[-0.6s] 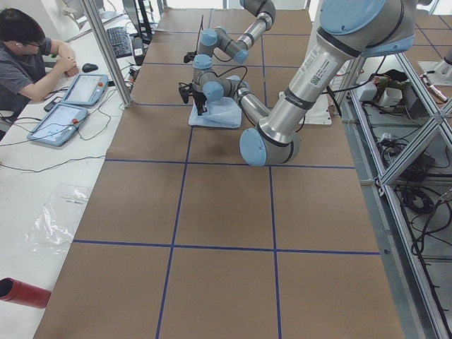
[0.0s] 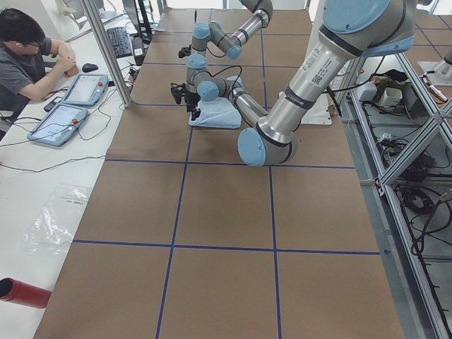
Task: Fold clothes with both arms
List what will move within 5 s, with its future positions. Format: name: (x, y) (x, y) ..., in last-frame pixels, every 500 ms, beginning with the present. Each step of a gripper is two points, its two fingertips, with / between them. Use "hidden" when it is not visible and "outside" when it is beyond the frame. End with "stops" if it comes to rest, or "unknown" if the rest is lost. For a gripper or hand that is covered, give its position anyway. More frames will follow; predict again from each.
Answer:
robot's left gripper: (193, 120)/(189, 113) (187, 124)/(183, 111) (179, 133)/(180, 119) (165, 165)/(173, 149) (175, 199)/(184, 179) (180, 210)/(189, 190) (196, 229)/(202, 207) (201, 244)/(207, 221) (200, 252)/(206, 227) (200, 239)/(206, 214) (201, 239)/(207, 214)
robot's right gripper: (193, 87)/(197, 84) (185, 74)/(193, 68) (186, 43)/(190, 36) (196, 20)/(196, 13) (214, 10)/(213, 4) (221, 8)/(220, 2) (223, 6)/(223, 0) (223, 4)/outside (225, 4)/outside stops

